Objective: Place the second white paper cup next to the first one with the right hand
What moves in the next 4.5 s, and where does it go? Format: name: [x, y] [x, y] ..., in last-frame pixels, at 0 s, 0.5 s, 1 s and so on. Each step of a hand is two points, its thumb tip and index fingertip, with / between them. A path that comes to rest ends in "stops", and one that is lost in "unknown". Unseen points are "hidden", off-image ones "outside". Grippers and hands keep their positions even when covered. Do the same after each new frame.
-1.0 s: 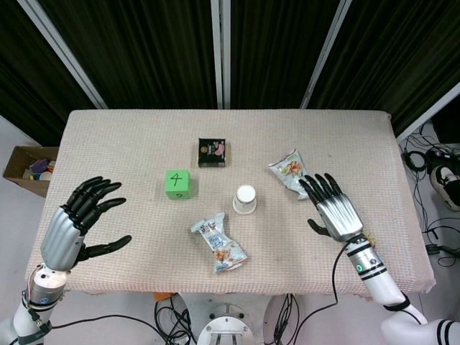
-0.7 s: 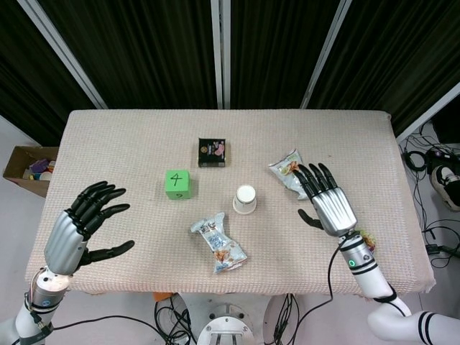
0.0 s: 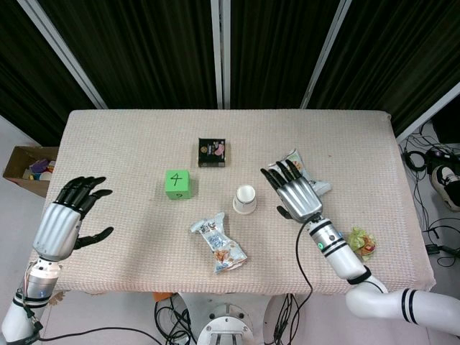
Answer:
white paper cup: [245, 198] [245, 198] [245, 198] [246, 198] [257, 194] [276, 191] [271, 200] stops
left robot hand: [113, 229]/[112, 191] [103, 236]/[101, 199] [103, 236]/[101, 199] [102, 237]/[99, 199] [103, 238]/[100, 200] [107, 239]/[104, 201] [107, 241]/[104, 203] [105, 241]/[102, 203] [79, 239]/[74, 202] [40, 237]/[29, 201]
right robot hand: [277, 207]/[261, 170] [254, 208]/[236, 180] [249, 204]/[236, 182] [249, 203]/[236, 181] [261, 200]/[251, 177] [284, 197]/[277, 172] [277, 204]/[269, 182] [273, 206]/[262, 181] [306, 208]/[295, 170] [347, 206]/[346, 163]

